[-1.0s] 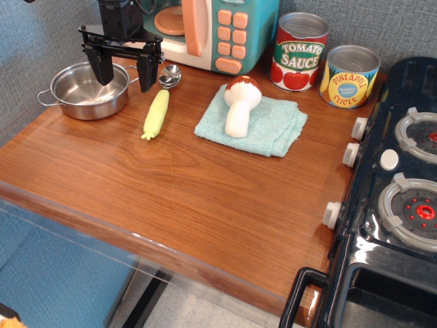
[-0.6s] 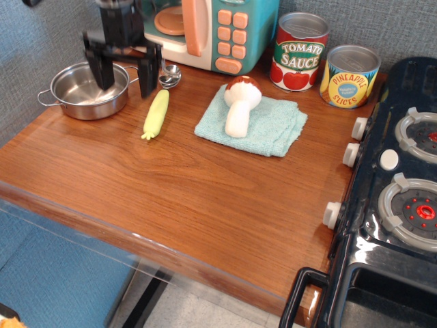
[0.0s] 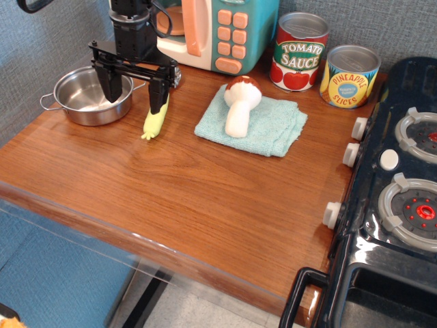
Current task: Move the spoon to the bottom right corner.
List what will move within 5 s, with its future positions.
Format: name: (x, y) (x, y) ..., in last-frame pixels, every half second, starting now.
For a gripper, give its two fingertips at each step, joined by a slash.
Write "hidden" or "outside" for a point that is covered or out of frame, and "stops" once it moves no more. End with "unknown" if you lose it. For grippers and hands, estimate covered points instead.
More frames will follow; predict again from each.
spoon with yellow-green handle: (160, 103) (160, 103) (160, 103) (151, 110) (163, 127) (212, 201) (231, 210) (233, 198) (234, 191) stops
black robot gripper: (113, 101)/(156, 113) (129, 121)/(170, 131) (141, 127)/(171, 131) (133, 133)/(157, 136) (139, 149)/(163, 153) (184, 225)/(208, 237) (201, 236)/(227, 249) (203, 221)/(234, 234) (193, 214)/(240, 232) (186, 207)/(235, 225) (179, 200)/(230, 218)

